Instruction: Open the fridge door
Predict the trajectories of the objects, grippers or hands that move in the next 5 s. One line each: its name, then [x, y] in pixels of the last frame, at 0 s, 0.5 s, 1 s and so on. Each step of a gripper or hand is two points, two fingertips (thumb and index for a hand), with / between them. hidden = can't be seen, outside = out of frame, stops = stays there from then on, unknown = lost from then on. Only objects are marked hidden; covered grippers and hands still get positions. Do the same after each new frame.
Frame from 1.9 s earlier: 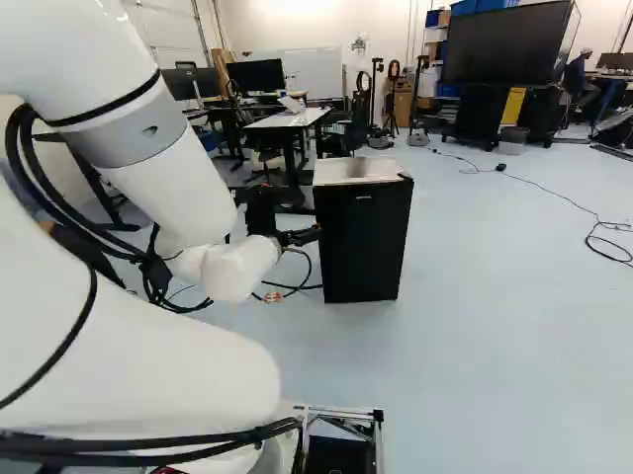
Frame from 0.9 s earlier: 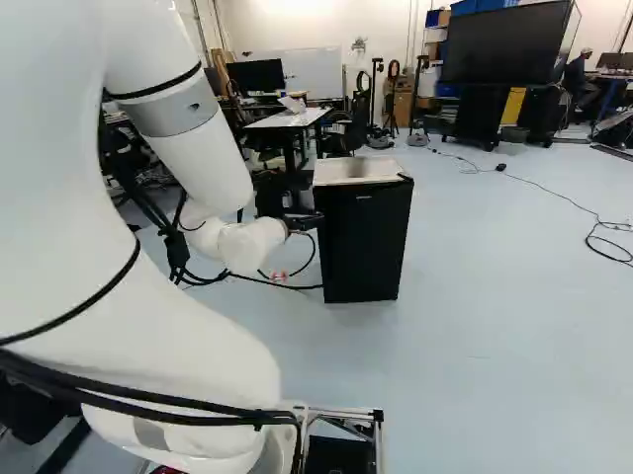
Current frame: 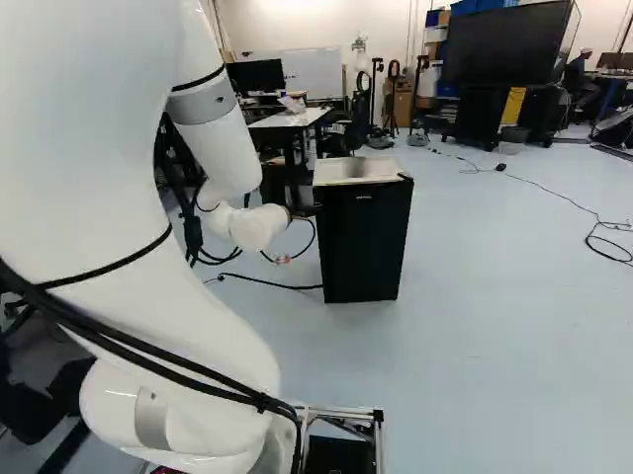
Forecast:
robot's right gripper: [278, 206]/[316, 206] [271, 202]/[309, 201] [269, 197]/[306, 198] [270, 191]/[304, 194] [272, 188]/[305, 193] [279, 192]/[311, 200] [287, 195]/[316, 205] [294, 199]/[321, 210] [298, 198]/[324, 211] [300, 194]/[324, 208] [299, 193]/[323, 206]

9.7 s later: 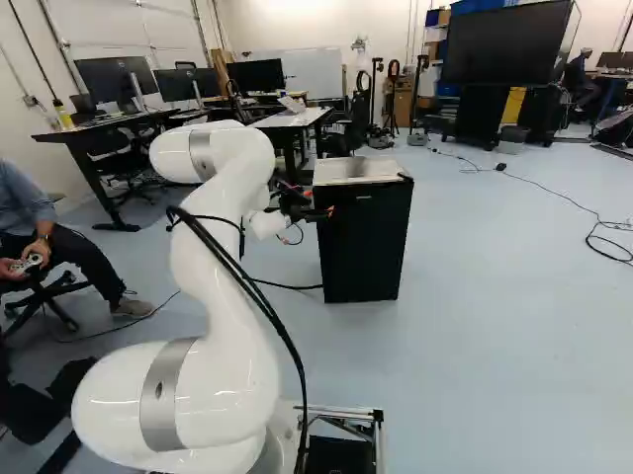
black mini fridge door: [362, 243] [362, 243] [362, 243] [362, 243] [362, 243] [362, 243] [364, 246] [366, 249] [370, 254] [378, 261] [383, 264]
robot's right gripper: [312, 194]/[334, 209] [313, 196]/[335, 210] [313, 200]/[336, 214] [310, 199]/[333, 213] [307, 197]/[330, 211] [309, 195]/[332, 209] [313, 193]/[335, 207] [322, 196]/[344, 211] [333, 207]/[353, 225] [346, 220]/[363, 242] [356, 229]/[372, 254]

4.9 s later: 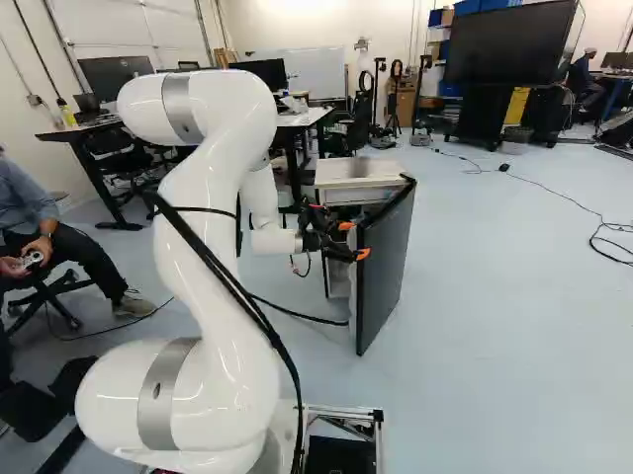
black mini fridge door: [382, 264] [389, 268] [391, 269] [391, 269] [401, 272] [412, 272] [423, 272] [433, 270] [438, 270] stops
robot's right gripper: [354, 229]/[370, 253] [361, 224]/[378, 250] [368, 223]/[384, 248] [387, 226]/[401, 255] [407, 231]/[418, 262] [427, 232]/[436, 266] [446, 231]/[453, 267] [465, 230]/[470, 268] [476, 230]/[479, 269] stops

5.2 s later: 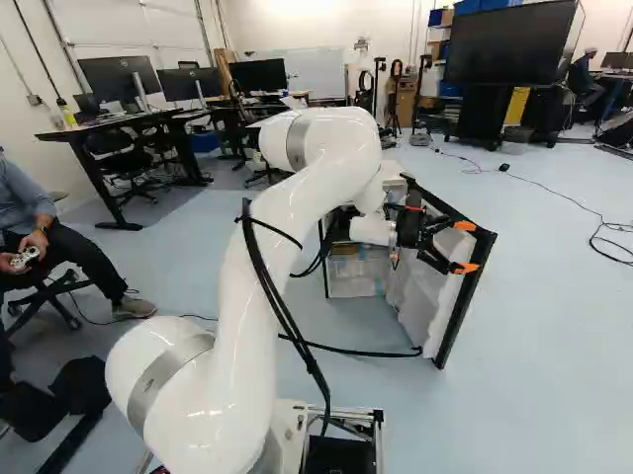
hand on the left: [20, 256]/[28, 269] [20, 256]/[28, 269] [20, 256]/[28, 269] [20, 255]/[28, 269] [20, 255]/[28, 269] [20, 254]/[28, 269] [20, 256]/[27, 270] [17, 264]/[23, 274] [15, 269]/[20, 277] [15, 267]/[21, 276] [11, 266]/[19, 276]
hand on the right: [21, 250]/[41, 259] [21, 250]/[41, 259] [21, 250]/[40, 259] [21, 250]/[40, 259] [22, 250]/[40, 259] [23, 250]/[41, 259] [26, 251]/[43, 259] [40, 257]/[54, 261] [51, 262]/[63, 263] [51, 264]/[61, 266] [59, 268]/[69, 271]
robot's right gripper: [476, 230]/[479, 269] [476, 230]/[479, 269] [476, 230]/[479, 269] [472, 237]/[476, 276] [454, 236]/[466, 272] [427, 229]/[449, 259] [397, 224]/[426, 248] [394, 224]/[423, 246] stops

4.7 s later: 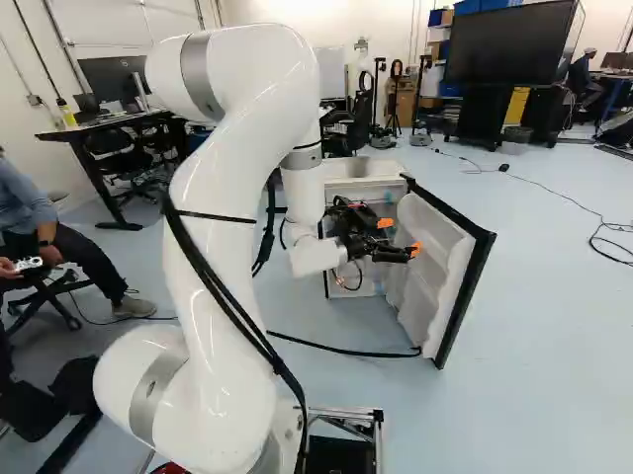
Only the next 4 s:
hand on the right: [50, 264]/[60, 267] [64, 271]/[75, 274] [52, 273]/[60, 277] [39, 276]/[46, 280] outside outside outside outside outside
robot's right gripper: [394, 223]/[423, 246] [387, 220]/[417, 242] [371, 214]/[404, 233] [345, 208]/[381, 224] [312, 210]/[351, 220] [288, 217]/[330, 222] [275, 224]/[319, 226] [272, 226]/[316, 227] unknown

